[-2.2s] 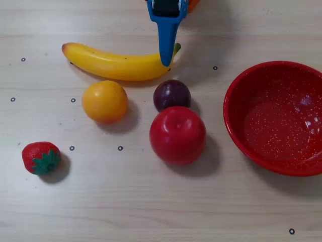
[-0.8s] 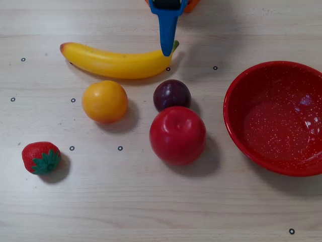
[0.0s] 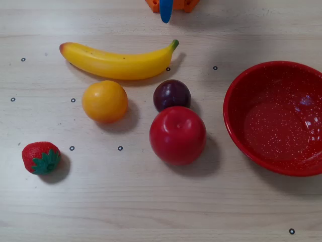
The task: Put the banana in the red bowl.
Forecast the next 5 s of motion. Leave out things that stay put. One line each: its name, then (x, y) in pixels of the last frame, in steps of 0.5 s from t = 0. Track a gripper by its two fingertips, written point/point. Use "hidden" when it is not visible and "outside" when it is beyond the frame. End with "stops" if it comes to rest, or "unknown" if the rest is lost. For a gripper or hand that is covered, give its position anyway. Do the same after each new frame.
round orange fruit: (105, 101) (105, 101) (105, 101) (105, 101) (104, 102) (99, 105) (96, 106) stops
blue robot gripper: (166, 21)/(167, 20) (139, 26)/(141, 23) (126, 39)/(127, 33) (119, 69)/(119, 40) (121, 84)/(119, 45) (120, 96)/(118, 51) (121, 98)/(119, 54) (120, 98)/(118, 54) (117, 95)/(116, 53) (116, 88)/(115, 52) (115, 81)/(114, 50)

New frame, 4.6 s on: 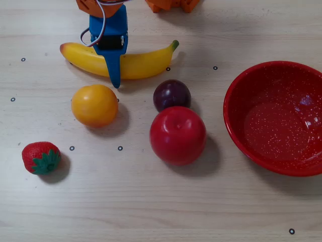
yellow banana: (119, 64) (115, 57) (108, 26) (132, 15) (191, 18) (261, 50) (276, 92) (275, 118) (279, 132) (282, 133) (282, 133)
blue robot gripper: (116, 87)/(115, 52) (115, 80)/(113, 50) (106, 52)/(103, 21) (136, 43)/(135, 10) (207, 43)/(197, 11) (288, 67)/(260, 37) (305, 104)/(272, 78) (309, 116)/(270, 96) (292, 100)/(262, 90) (233, 69)/(229, 67) (183, 56)/(182, 53)

